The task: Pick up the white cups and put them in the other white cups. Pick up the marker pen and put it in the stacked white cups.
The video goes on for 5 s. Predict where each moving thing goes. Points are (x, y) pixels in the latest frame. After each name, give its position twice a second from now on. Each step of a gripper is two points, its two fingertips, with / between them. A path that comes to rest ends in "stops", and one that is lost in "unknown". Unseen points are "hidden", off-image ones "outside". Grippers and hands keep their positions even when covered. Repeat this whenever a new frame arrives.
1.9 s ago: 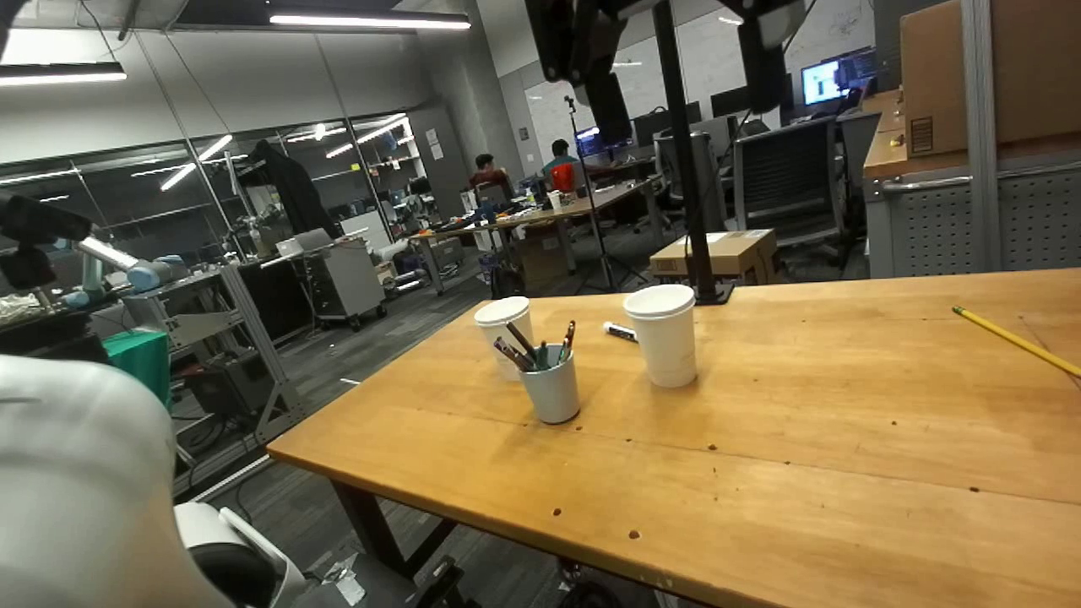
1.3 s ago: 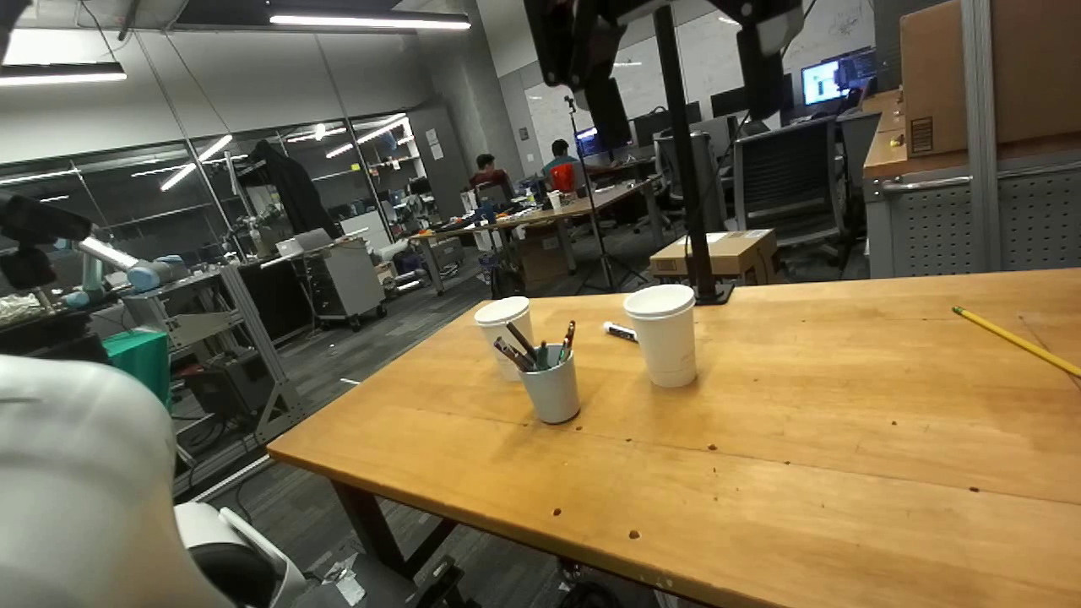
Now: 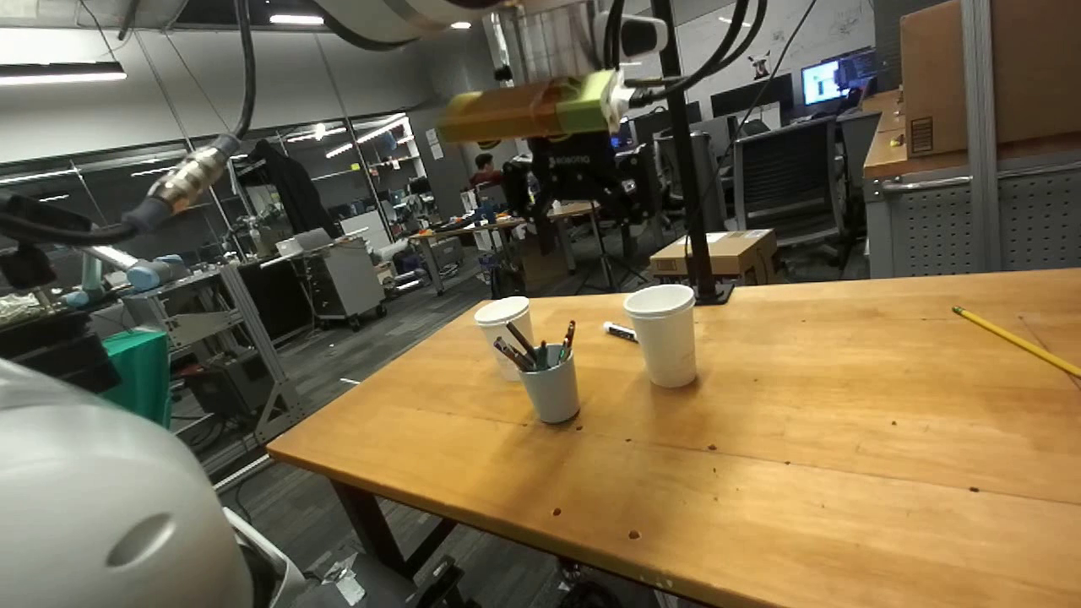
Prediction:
gripper: (631, 257)/(554, 254) (593, 282)/(524, 282) (585, 279)/(522, 285) (637, 263)/(575, 273) (689, 257)/(620, 269) (668, 278)/(601, 291) (655, 292)/(589, 305) (651, 306)/(585, 315) (648, 319)/(583, 326) (647, 332)/(593, 338) (629, 341)/(612, 343)

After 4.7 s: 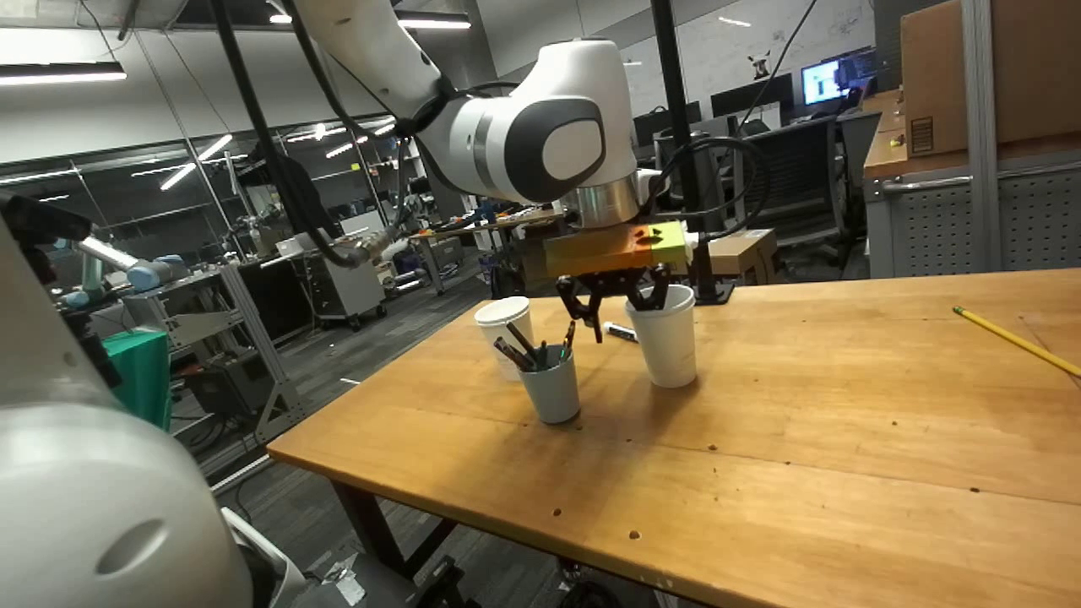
white paper cups: (664, 336) (650, 341) (650, 324) (627, 262) (574, 217) (502, 214) (428, 235) (414, 249) (439, 258) (465, 268) (483, 262)
gripper: (641, 336)/(600, 340) (624, 340)/(618, 340) (624, 326)/(620, 326) (606, 261)/(601, 262) (552, 216)/(547, 217) (472, 215)/(467, 217) (385, 239)/(381, 240) (380, 255)/(375, 256) (415, 268)/(411, 269) (441, 272)/(437, 273) (459, 267)/(455, 268)

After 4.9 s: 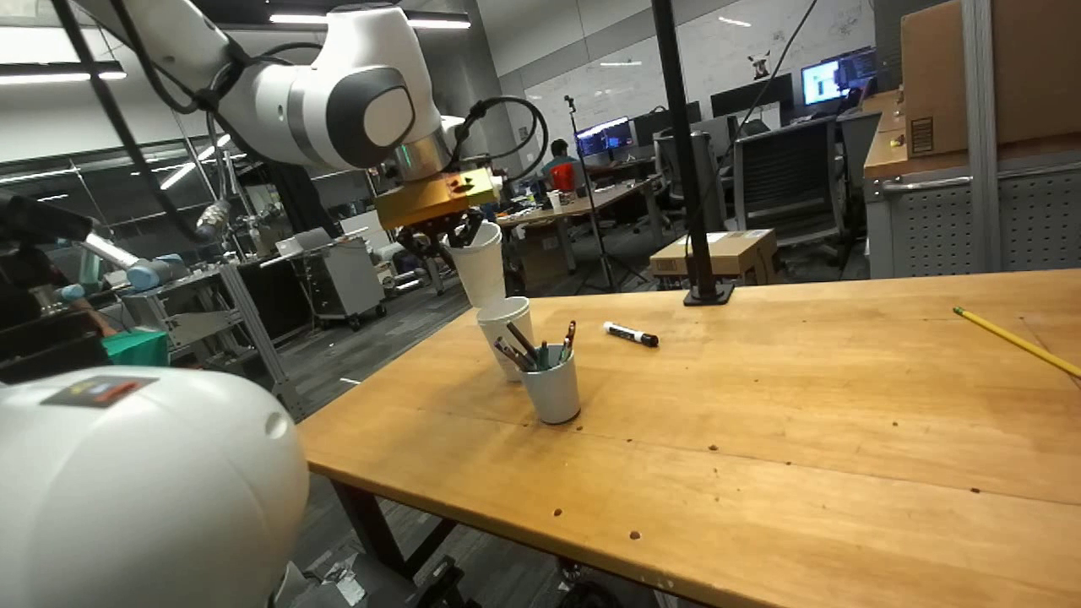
white paper cups: (480, 263) (502, 256) (502, 253) (494, 257) (488, 263) (481, 267) (477, 271) (473, 274) (476, 271) (481, 262) (493, 275)
gripper: (457, 267)/(453, 268) (482, 259)/(478, 260) (481, 256)/(477, 257) (469, 261)/(465, 263) (465, 266)/(461, 268) (452, 272)/(448, 273) (432, 279)/(428, 281) (441, 282)/(437, 284) (452, 276)/(448, 277) (459, 264)/(455, 265) (468, 261)/(464, 263)

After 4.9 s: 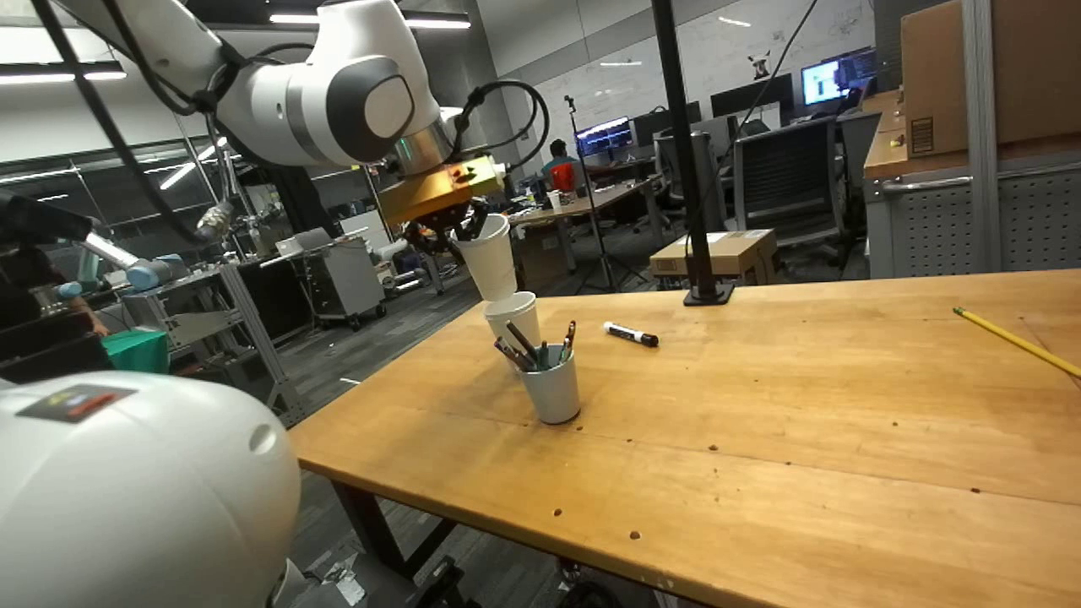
white paper cups: (488, 258) (507, 320) stops
gripper: (466, 261)/(462, 262) (480, 256)/(454, 266) (494, 247)/(442, 266) (529, 237)/(475, 256) (551, 237)/(495, 255) (558, 248)/(504, 262) (566, 266)/(518, 278) (616, 268)/(571, 284) (647, 271)/(600, 288) (649, 290)/(601, 305) (643, 304)/(596, 318)

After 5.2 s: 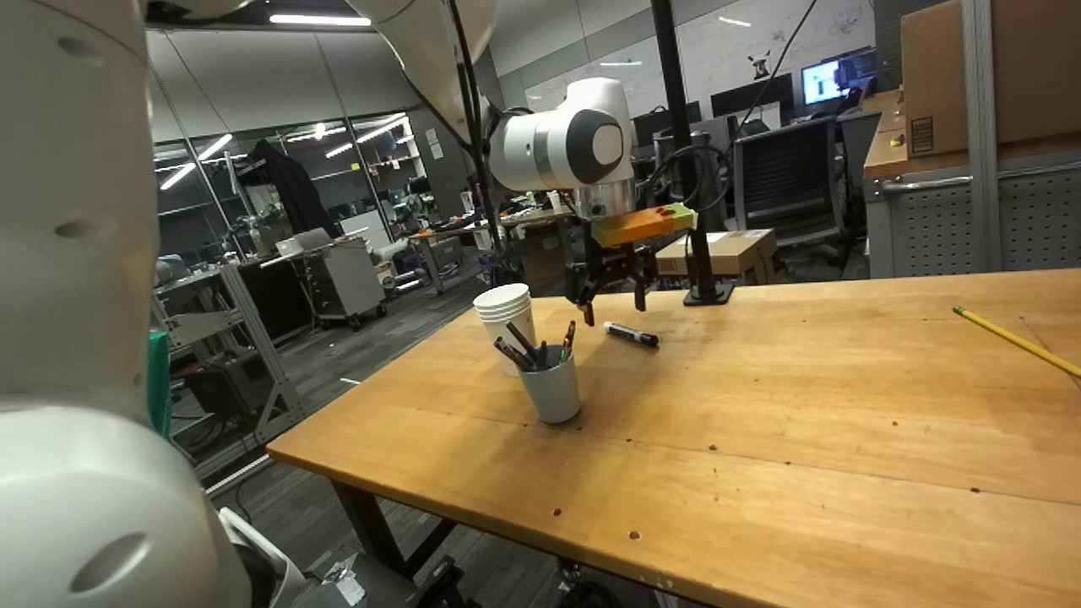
black and white marker pen: (630, 334) (630, 334) (630, 334) (630, 334) (630, 334) (630, 336) (632, 324) (635, 309) (620, 276) (602, 238) (584, 201)
gripper: (639, 311)/(592, 325) (637, 324)/(592, 337) (638, 327)/(593, 341) (641, 333)/(595, 347) (642, 338)/(603, 350) (637, 339)/(624, 343) (636, 339)/(626, 343) (641, 319)/(631, 323) (637, 267)/(627, 270) (611, 227)/(601, 229) (591, 211)/(580, 211)

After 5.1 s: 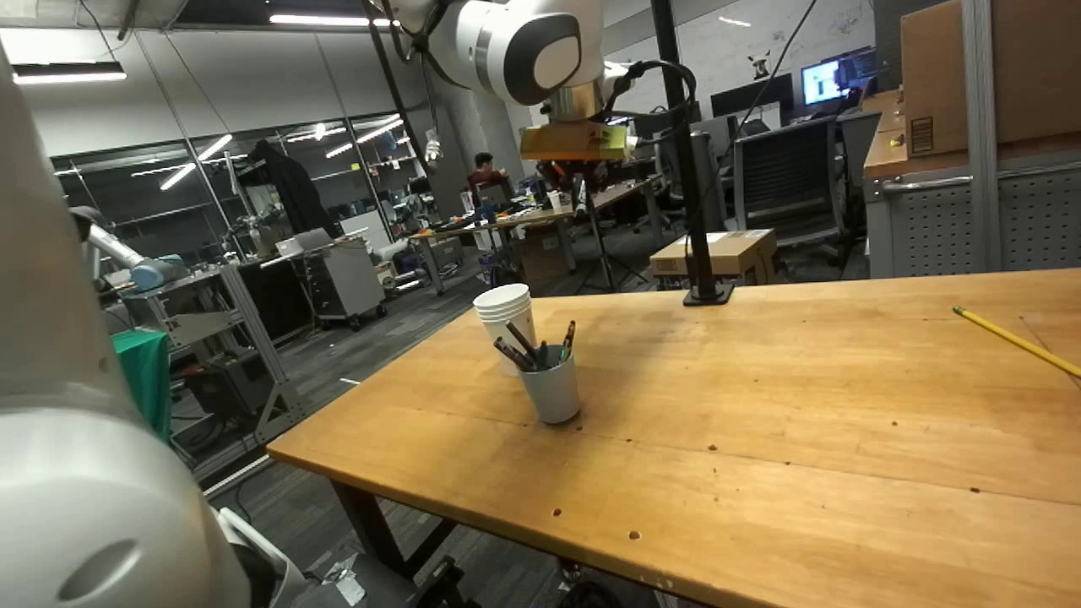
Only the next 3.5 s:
black and white marker pen: (581, 196) (556, 217) (532, 239) (517, 252) (503, 262) (500, 271) (504, 293) (498, 321)
gripper: (588, 209)/(578, 209) (562, 216)/(552, 216) (539, 237)/(528, 237) (521, 247)/(510, 248) (511, 259)/(501, 259) (494, 260)/(484, 260) (509, 259)/(473, 261) (527, 259)/(478, 261)

